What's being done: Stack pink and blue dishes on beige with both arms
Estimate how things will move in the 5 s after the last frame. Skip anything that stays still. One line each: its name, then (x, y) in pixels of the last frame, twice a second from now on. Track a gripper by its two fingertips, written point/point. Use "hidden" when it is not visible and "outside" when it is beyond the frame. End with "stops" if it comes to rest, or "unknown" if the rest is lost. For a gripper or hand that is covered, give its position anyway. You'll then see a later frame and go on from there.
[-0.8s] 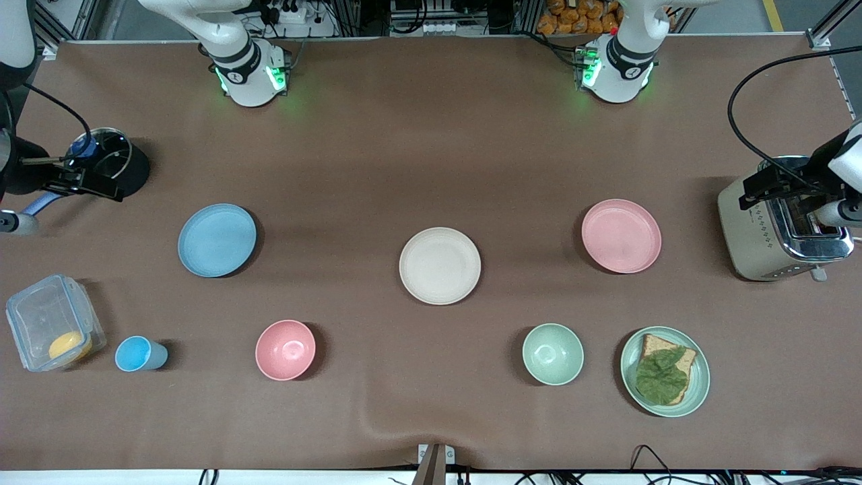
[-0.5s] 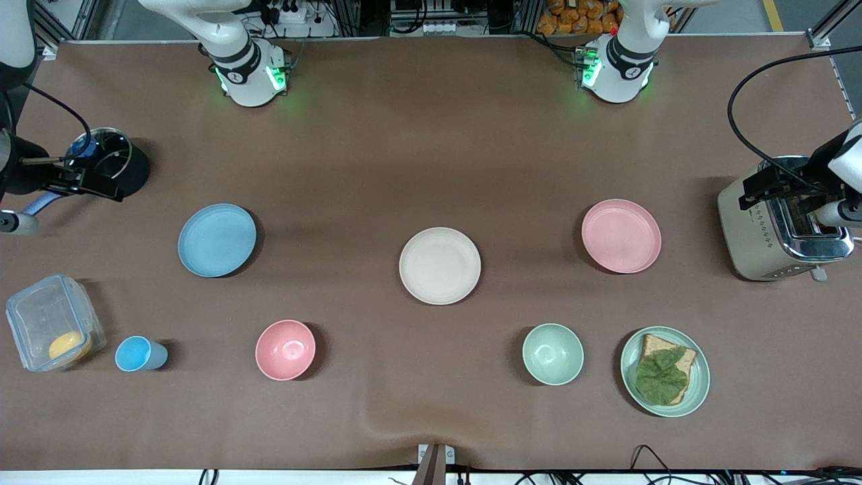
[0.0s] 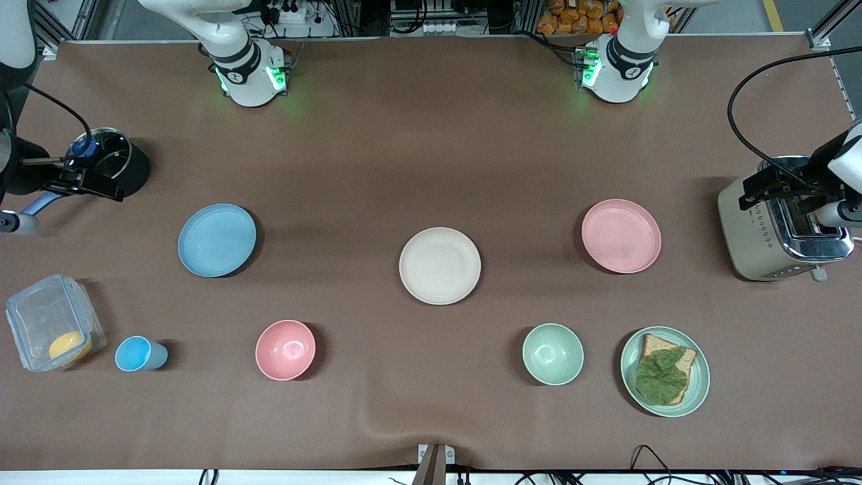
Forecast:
pink plate: (621, 236) (621, 236) (621, 236) (621, 236) (621, 236) (621, 236) (621, 236) (620, 236) (618, 242) (623, 248) (596, 254)
robot's left gripper: (743, 206)/(797, 209) (742, 208)/(795, 211) (740, 210)/(794, 213) (721, 222)/(769, 223) (693, 240)/(736, 241) (658, 232)/(692, 230) (649, 232)/(675, 228) (643, 231)/(652, 229) (647, 229)/(648, 229) (657, 239)/(658, 238) (673, 243)/(675, 243)
robot's right gripper: (72, 191)/(121, 196) (72, 190)/(121, 196) (71, 190)/(120, 196) (71, 191)/(120, 196) (105, 215)/(149, 222) (123, 240)/(157, 240) (165, 245)/(193, 245) (182, 243)/(197, 242) (190, 236)/(191, 236) (181, 241)/(182, 241) (180, 241)/(181, 241)

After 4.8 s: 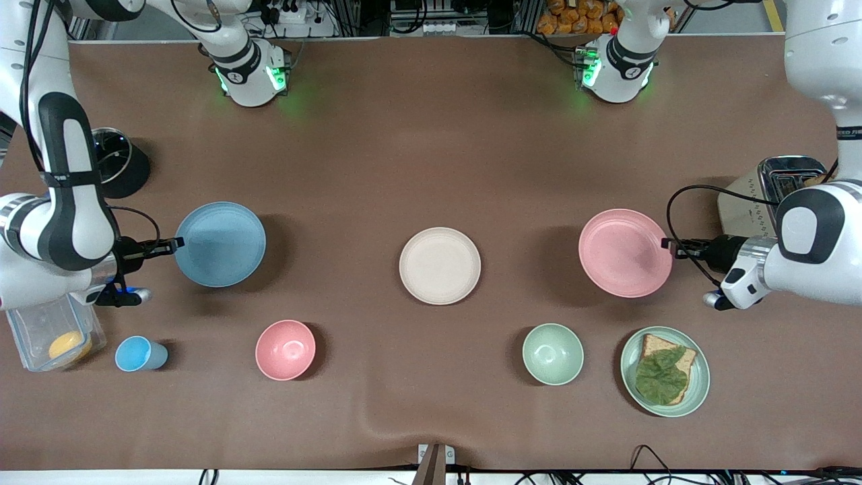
blue plate: (220, 244) (220, 244) (220, 244) (223, 245) (268, 243) (364, 243) (424, 248) (434, 257) (439, 262) stops
pink plate: (625, 253) (563, 254) (501, 255) (450, 257) (440, 263) stops
robot's left gripper: (662, 243)/(664, 243) (652, 238)/(654, 238) (544, 247)/(546, 247) (473, 246)/(475, 246) (472, 253)/(483, 253) (525, 276)/(563, 278) (616, 284)/(660, 291) (697, 229)/(753, 236) (707, 216)/(763, 223) (723, 200)/(779, 204) (722, 201)/(778, 205)
robot's right gripper: (180, 241)/(182, 241) (180, 241)/(181, 241) (180, 241)/(181, 241) (181, 241)/(182, 241) (220, 237)/(221, 237) (322, 234)/(323, 234) (405, 227)/(406, 227) (405, 239)/(406, 239) (399, 245)/(407, 247) (352, 260)/(384, 269) (228, 274)/(267, 279)

